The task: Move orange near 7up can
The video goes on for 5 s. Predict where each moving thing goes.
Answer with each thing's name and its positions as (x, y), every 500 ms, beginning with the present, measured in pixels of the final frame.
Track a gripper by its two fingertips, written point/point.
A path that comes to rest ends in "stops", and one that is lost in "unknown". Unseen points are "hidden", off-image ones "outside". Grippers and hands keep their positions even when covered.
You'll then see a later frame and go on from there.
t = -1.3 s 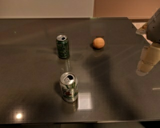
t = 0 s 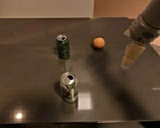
robot gripper: (124, 67)/(125, 34) (117, 62)/(120, 32) (110, 58)/(114, 31) (106, 56)/(111, 33) (112, 57)/(116, 37) (113, 57)/(116, 37) (113, 56)/(116, 36) (111, 55)/(115, 35) (108, 54)/(114, 33) (103, 54)/(111, 32) (98, 53)/(106, 32)

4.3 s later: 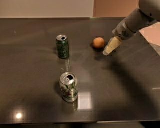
orange: (99, 43) (99, 43) (99, 43) (99, 43) (99, 43) (98, 44) (100, 45) (102, 50) (102, 61) (99, 72) (92, 82)
robot gripper: (105, 54)/(113, 32) (100, 53)/(108, 32) (97, 53)/(104, 32) (95, 53)/(102, 33) (94, 52)/(100, 35) (95, 49)/(97, 40) (98, 51)/(99, 41) (101, 57)/(99, 46) (102, 69)/(98, 56) (101, 81)/(93, 66) (94, 92)/(85, 76)

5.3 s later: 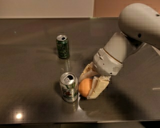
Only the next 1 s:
orange: (88, 88) (85, 91) (85, 93)
robot gripper: (90, 98)/(80, 81) (87, 101)/(78, 85) (87, 103)/(77, 86)

